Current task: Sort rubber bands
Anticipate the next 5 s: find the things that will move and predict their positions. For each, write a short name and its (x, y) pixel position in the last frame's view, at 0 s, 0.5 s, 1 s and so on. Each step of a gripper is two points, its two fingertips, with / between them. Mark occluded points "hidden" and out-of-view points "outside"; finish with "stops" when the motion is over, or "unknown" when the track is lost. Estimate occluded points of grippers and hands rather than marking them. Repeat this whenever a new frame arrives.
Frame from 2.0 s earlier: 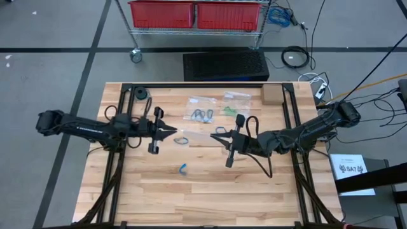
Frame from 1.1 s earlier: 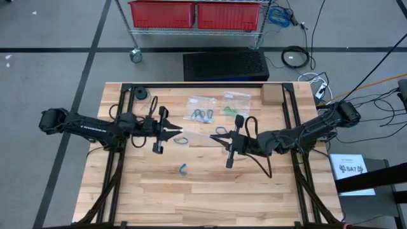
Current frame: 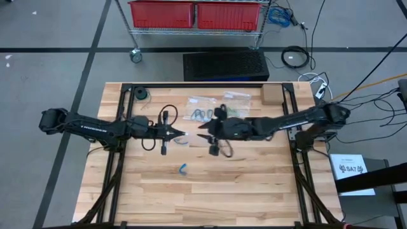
robot's right gripper: (198, 134)/(200, 127) (187, 136)/(187, 131) (189, 132)/(189, 132) (192, 133)/(192, 131) (187, 137)/(187, 131) (188, 132)/(188, 129) (192, 132)/(192, 132) (203, 138)/(203, 138) (215, 140)/(215, 139) (218, 141)/(219, 137) (205, 137)/(205, 135)

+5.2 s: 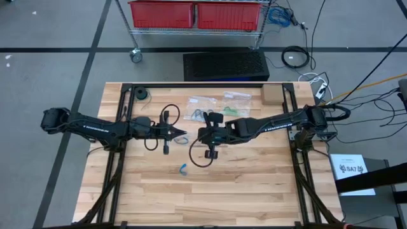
robot's left gripper: (186, 132)/(186, 132) (186, 132)/(186, 132) (186, 132)/(186, 132) (186, 133)/(186, 133) (186, 134)/(186, 134) (186, 134)/(186, 134) (186, 134)/(186, 134) (187, 136)/(187, 136) (191, 137)/(191, 137) stops
robot's right gripper: (202, 135)/(202, 135) (197, 133)/(197, 133) (196, 135)/(196, 135) (190, 136)/(190, 136) (183, 136)/(183, 136) (181, 140)/(182, 138) (188, 142)/(190, 134) (191, 136)/(191, 136) (183, 140)/(183, 140) (193, 146)/(194, 139) (197, 147)/(198, 139)

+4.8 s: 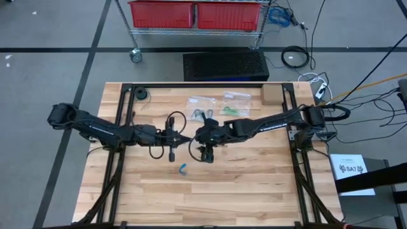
light blue rubber band: hidden hidden (221, 130) (221, 130) (220, 130) (218, 138) (216, 155) (201, 141) (199, 141) stops
robot's right gripper: (196, 147)/(197, 139) (201, 145)/(202, 135) (228, 136)/(232, 127) (224, 134)/(228, 126) (220, 135)/(224, 128) (220, 140)/(220, 140) (217, 156)/(217, 156) (204, 141)/(204, 141) (201, 139)/(201, 139) (200, 141)/(200, 141) (198, 143)/(198, 143)

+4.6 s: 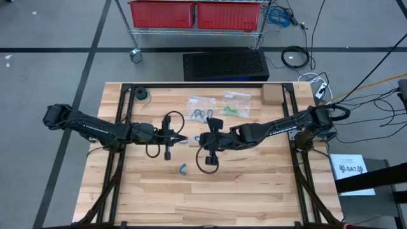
robot's right gripper: (200, 141)/(200, 141) (198, 143)/(198, 143) (199, 141)/(199, 141) (198, 138)/(198, 138) (199, 138)/(199, 138) (199, 139)/(199, 139) (200, 141)/(200, 141) (200, 141)/(200, 141) (198, 139)/(198, 139) (194, 143)/(195, 138) (196, 142)/(197, 133)

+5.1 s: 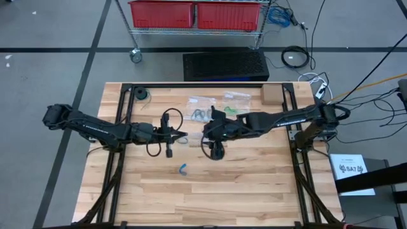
bright blue rubber band: (182, 169) (182, 169) (182, 169) (183, 168) (183, 165) (186, 157) (194, 132) (195, 128) (194, 130) (193, 131) (192, 134)
robot's left gripper: (187, 134)/(187, 134) (186, 130)/(186, 130) (181, 130)/(181, 130) stops
robot's right gripper: (201, 142)/(201, 133) (197, 169)/(196, 160) (187, 174)/(187, 164) (185, 167)/(184, 160) (186, 166)/(185, 165) (186, 156)/(186, 156) (196, 128)/(196, 128) (197, 125)/(197, 125) (197, 125)/(197, 125) (195, 131)/(195, 131) (191, 134)/(192, 128)

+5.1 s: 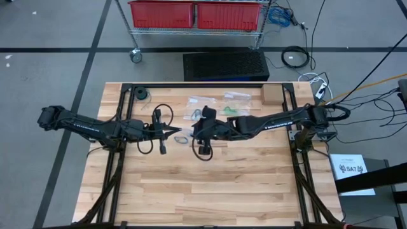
clear plastic zip bag: (195, 133) (191, 121) (187, 117) (184, 114) (184, 114) (185, 116) (185, 118) (186, 120) (185, 123) (187, 128) (190, 137)
light blue rubber band: (193, 134) (189, 122) (186, 118) (183, 114) (183, 115) (184, 117) (184, 119) (184, 121) (184, 124) (186, 129) (190, 138)
bright blue rubber band: (192, 134) (189, 122) (185, 117) (182, 114) (183, 115) (183, 117) (184, 118) (184, 120) (184, 123) (186, 128) (189, 136)
light blue rubber band: (181, 141) (181, 141) (181, 141) (181, 141) (181, 140) (181, 140) (182, 127) (181, 121) (180, 125) (183, 129) (188, 136)
robot's left gripper: (181, 129)/(181, 129) (178, 119)/(178, 119) (170, 112)/(170, 112) (169, 113)/(169, 113) (169, 114)/(169, 114) (170, 114)/(170, 114) (171, 117)/(171, 117) (171, 118)/(171, 118) (172, 118)/(172, 118) (172, 119)/(172, 119) (172, 122)/(172, 122)
robot's right gripper: (191, 135)/(192, 127) (199, 149)/(198, 140) (186, 151)/(187, 143) (181, 144)/(184, 135) (184, 142)/(185, 140) (183, 144)/(183, 144) (187, 120)/(187, 120) (186, 117)/(186, 117) (182, 125)/(182, 123) (182, 129)/(184, 119) (192, 134)/(192, 133)

